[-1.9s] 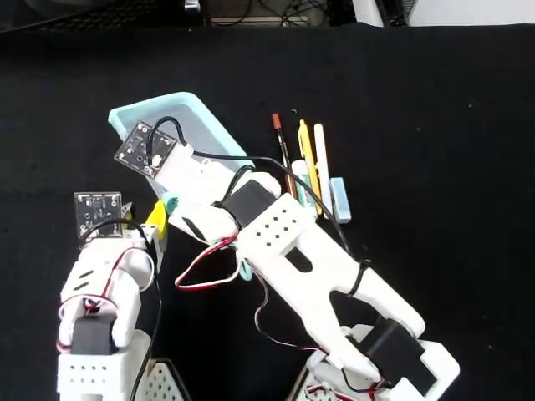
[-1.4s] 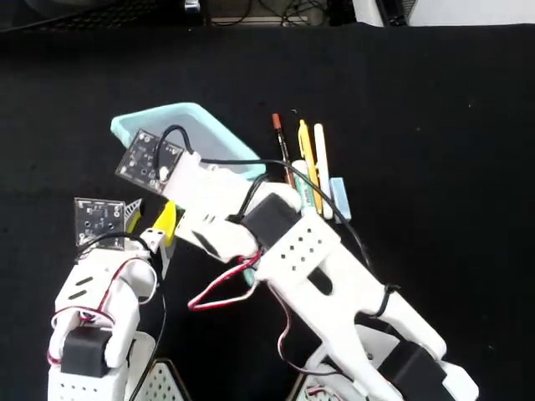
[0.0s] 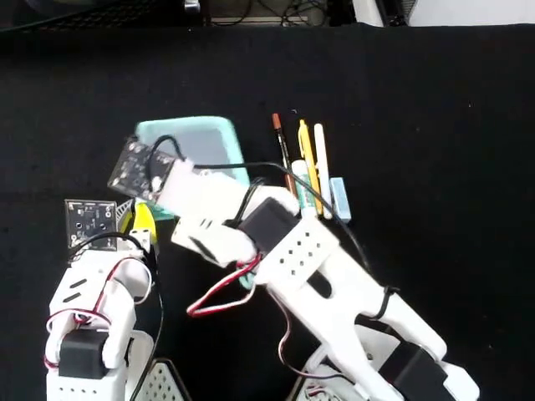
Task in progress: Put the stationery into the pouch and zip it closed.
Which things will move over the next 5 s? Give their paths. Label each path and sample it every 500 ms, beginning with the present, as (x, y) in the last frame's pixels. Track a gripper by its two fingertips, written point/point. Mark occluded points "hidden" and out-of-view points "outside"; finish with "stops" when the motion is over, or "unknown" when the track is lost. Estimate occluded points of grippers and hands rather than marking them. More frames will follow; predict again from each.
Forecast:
mint green mesh zipper pouch: (191, 165) (173, 164) (169, 171) (175, 172) (176, 173) (177, 173) (177, 174) (171, 173) (161, 176) (162, 178) (166, 180)
left gripper: (134, 199)/(140, 201) (114, 195)/(122, 197) (99, 176)/(106, 178) (110, 163)/(117, 163) (112, 163)/(119, 163) (114, 164)/(121, 164) (115, 163)/(122, 163) (110, 161)/(117, 161) (95, 164)/(102, 164) (97, 167)/(104, 167) (104, 169)/(111, 169)
right gripper: (179, 211)/(183, 205) (221, 182)/(226, 176) (238, 167)/(243, 161) (247, 160)/(252, 154) (251, 160)/(256, 154) (255, 160)/(260, 154) (259, 164)/(269, 154) (260, 183)/(298, 153) (291, 176)/(328, 163) (293, 175)/(323, 167) (285, 177)/(310, 170)

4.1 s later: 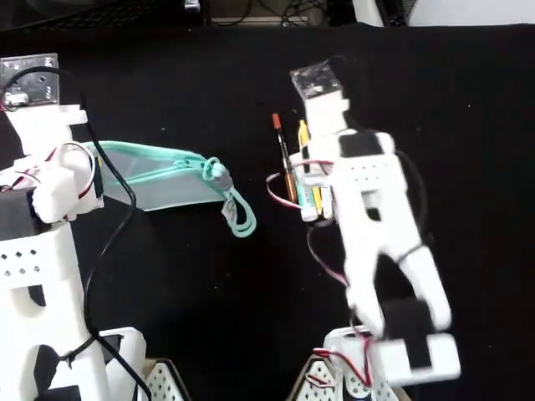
black pen with red-brown ends: (284, 159) (280, 159) (277, 159) (276, 160) (274, 162) (282, 186) (299, 225) hidden hidden hidden hidden
left gripper: (92, 165)/(99, 165) (99, 167)/(105, 167) (106, 170)/(112, 170) stops
right gripper: (299, 174)/(334, 165) (291, 175)/(320, 168) (283, 177)/(307, 170) (272, 173)/(298, 164) (267, 172)/(285, 165) (278, 192)/(288, 188) (292, 224)/(302, 219) (291, 241)/(301, 235) (280, 248)/(290, 242) (270, 255)/(279, 248) (268, 251)/(277, 244)

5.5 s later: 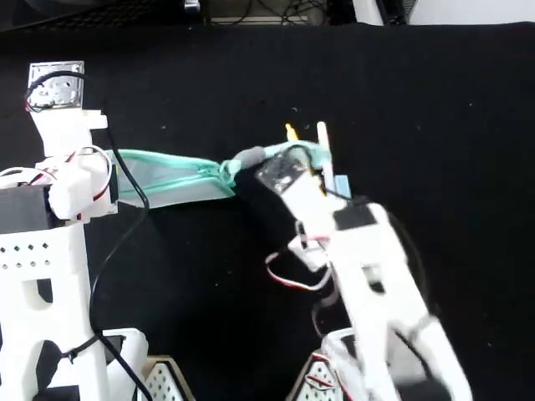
black pen with red-brown ends: hidden (271, 180) (194, 165) (166, 156) (154, 171) (164, 186) (171, 184) stops
green and white glue stick: hidden (309, 198) (309, 198) hidden (309, 198) (309, 198) (309, 198) (309, 198) (309, 198) (308, 221) (307, 248)
right gripper: (298, 236)/(308, 231) (256, 177)/(270, 164) (176, 155)/(188, 138) (134, 134)/(151, 116) (124, 158)/(138, 140) (157, 199)/(179, 166) (201, 210)/(232, 167) (248, 211)/(275, 184) (295, 212)/(317, 200) (303, 235)/(323, 224) (305, 261)/(323, 250)

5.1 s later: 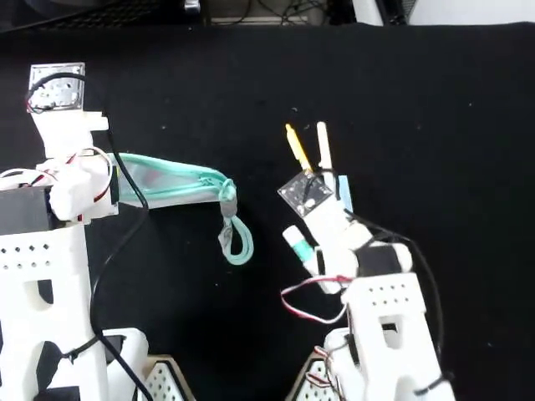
green and white glue stick: (307, 255) (308, 260) (313, 258) hidden (242, 185) (204, 177) (169, 172) (171, 191) stops
right gripper: (305, 268)/(324, 256) (293, 254)/(312, 242) (293, 244)/(312, 232) (291, 219)/(310, 207) (223, 177)/(243, 154) (178, 170)/(198, 145) (147, 169)/(168, 142) (183, 183)/(214, 145) (298, 158)/(329, 148) (297, 168)/(317, 160) (297, 181)/(308, 175)

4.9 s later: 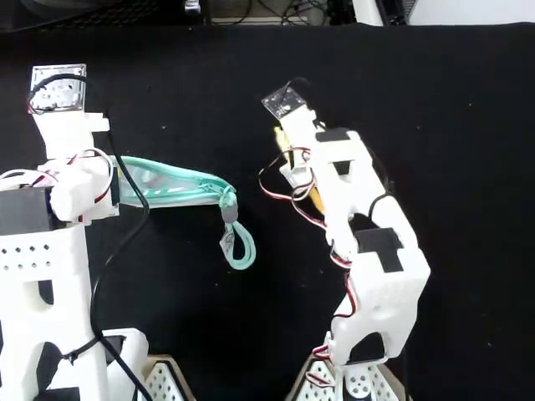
yellow pen: (301, 171) (307, 214) (313, 257) hidden (303, 249) (275, 207) (212, 180) (170, 171) (166, 181) (161, 190) (162, 197)
right gripper: (297, 176)/(308, 170) (301, 214)/(311, 208) (304, 251)/(314, 245) (284, 237)/(294, 230) (285, 233)/(295, 226) (257, 198)/(273, 185) (199, 181)/(214, 163) (162, 183)/(175, 159) (160, 206)/(175, 175) (158, 229)/(174, 191) (190, 206)/(226, 136)

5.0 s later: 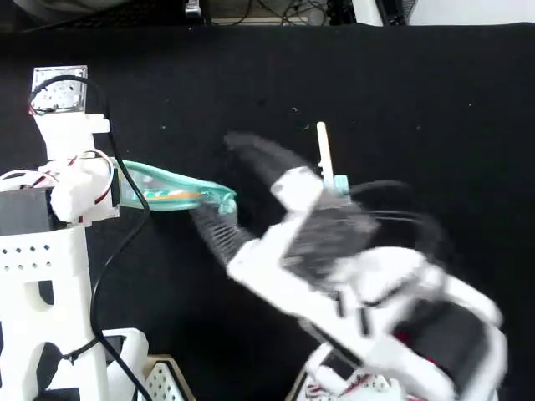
white pen: (327, 169) hidden hidden hidden hidden hidden (335, 211) (329, 292) hidden (316, 269) hidden
right gripper: (190, 206)/(226, 136) (316, 171)/(354, 163) (315, 150)/(343, 145) (319, 140)/(337, 137) (331, 126)/(342, 124) (336, 120)/(347, 118) (322, 180)/(332, 177) (309, 269)/(320, 264) (300, 267)/(310, 261) (301, 255)/(311, 249) (306, 213)/(318, 205)

